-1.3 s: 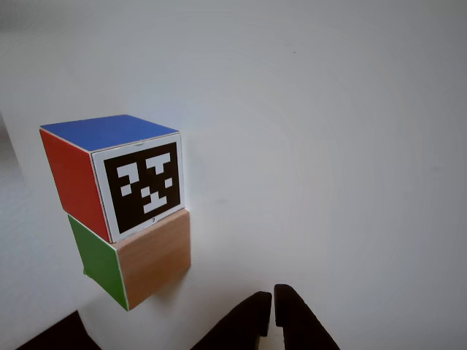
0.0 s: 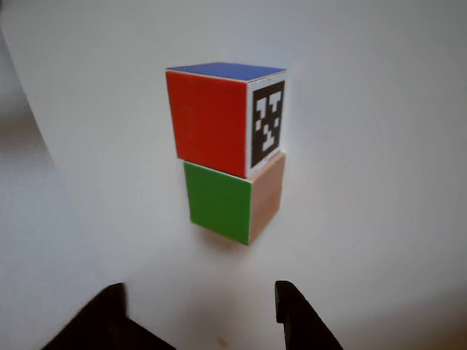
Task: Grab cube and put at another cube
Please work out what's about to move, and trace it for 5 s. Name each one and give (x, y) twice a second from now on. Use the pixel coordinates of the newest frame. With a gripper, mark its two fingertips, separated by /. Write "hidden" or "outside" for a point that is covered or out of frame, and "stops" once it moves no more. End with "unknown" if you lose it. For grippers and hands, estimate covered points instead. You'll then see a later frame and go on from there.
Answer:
wooden cube with green face: (236, 192) (199, 204) (157, 238) (138, 286) (172, 297) (197, 292) (197, 292) (197, 292) (193, 282) (186, 266) (179, 251)
black gripper: (120, 284)/(281, 281) (59, 296)/(281, 281) (50, 299)/(281, 281) (47, 300)/(281, 281) (90, 292)/(281, 281) (119, 287)/(281, 281) (119, 287)/(281, 281) (119, 287)/(281, 281) (108, 288)/(281, 280) (91, 290)/(281, 280) (73, 292)/(282, 279)

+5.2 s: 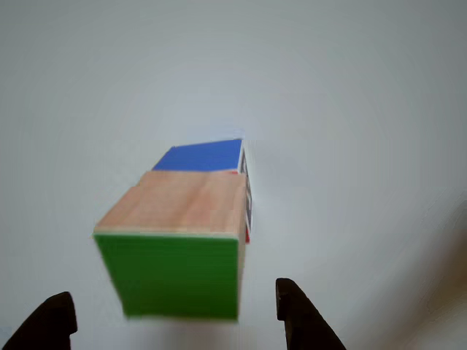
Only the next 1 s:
wooden cube with green face: (177, 244) (175, 202) (174, 168)
black gripper: (66, 292)/(282, 279) (60, 296)/(281, 281) (54, 299)/(281, 282)

